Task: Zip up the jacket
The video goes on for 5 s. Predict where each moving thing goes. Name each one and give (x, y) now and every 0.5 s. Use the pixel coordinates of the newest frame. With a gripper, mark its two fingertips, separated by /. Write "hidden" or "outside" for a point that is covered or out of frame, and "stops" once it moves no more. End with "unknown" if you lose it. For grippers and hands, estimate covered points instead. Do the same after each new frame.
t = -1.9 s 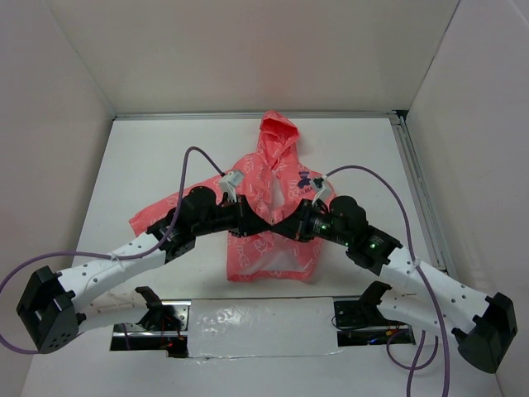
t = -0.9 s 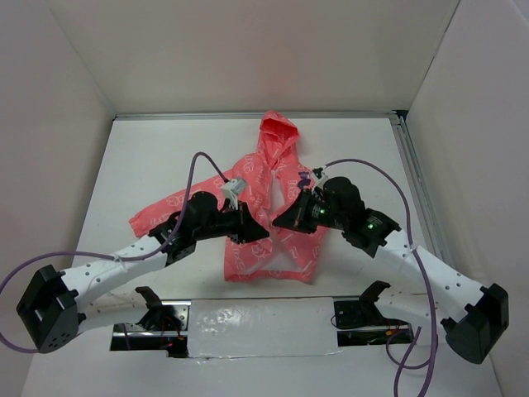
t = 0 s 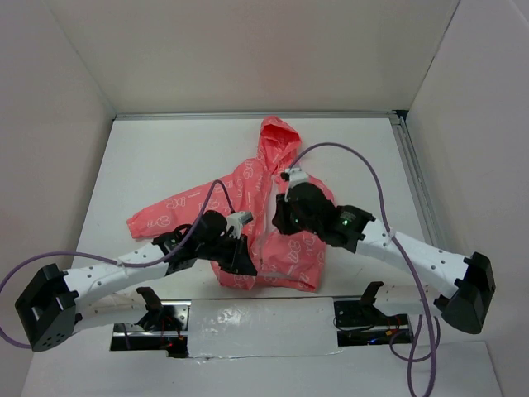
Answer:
robot's left gripper: (256, 271)/(257, 271) (265, 244)/(265, 244) (267, 239)/(267, 239) (268, 233)/(268, 233) (266, 226)/(266, 226) (267, 222)/(267, 222) stops
robot's right gripper: (273, 220)/(277, 219) (263, 248)/(275, 240) (261, 243)/(277, 236) (260, 236)/(274, 232) (265, 232)/(283, 229) (259, 222)/(278, 220) (258, 216)/(274, 215) stops

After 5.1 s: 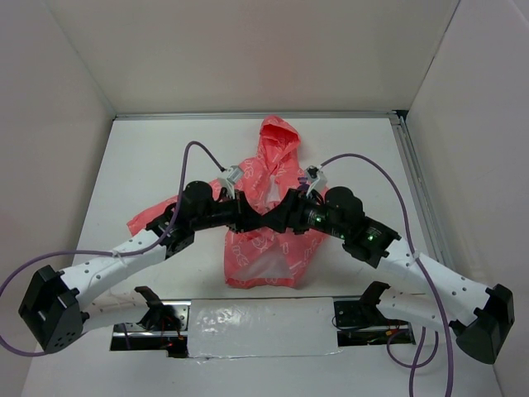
robot's left gripper: (268, 221)/(268, 221) (267, 225)/(268, 226) (264, 222)/(264, 222) (261, 221)/(261, 221) (261, 222)/(261, 222) (262, 221)/(262, 221) (262, 220)/(262, 220) (261, 221)/(262, 221) (265, 225)/(265, 225) (255, 245)/(255, 245) (246, 268)/(246, 268)
robot's right gripper: (258, 219)/(273, 219) (252, 208)/(268, 210) (264, 200)/(283, 203) (266, 213)/(283, 207) (261, 221)/(275, 215) (262, 215)/(270, 213) (265, 213)/(269, 212) (273, 212)/(273, 212) (274, 205)/(274, 205) (265, 197)/(265, 197) (291, 149)/(291, 149)

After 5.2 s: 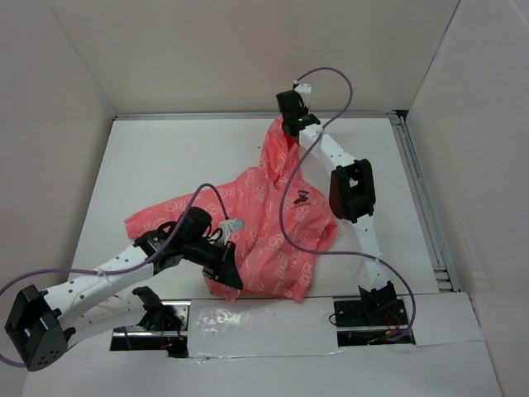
pink hooded jacket: (258, 222) (259, 222) (259, 222) (259, 222) (265, 198) (275, 163) (271, 200) (273, 210) (275, 208) (277, 207) (279, 206)
robot's left gripper: (242, 285)/(242, 285) (243, 257)/(260, 260) (228, 192)/(249, 189) (236, 198)/(247, 199) (236, 166)/(236, 166) (189, 125)/(189, 125) (224, 136)/(236, 137) (215, 164)/(239, 162) (240, 217)/(261, 217) (235, 222)/(254, 219) (237, 222)/(256, 220)
robot's right gripper: (297, 124)/(297, 124) (289, 141)/(313, 143) (313, 175)/(338, 182) (310, 202)/(323, 206) (324, 166)/(324, 166) (347, 126)/(347, 126) (329, 126)/(334, 126) (323, 167)/(348, 176) (350, 198)/(370, 214) (370, 192)/(370, 192) (362, 174)/(389, 184)

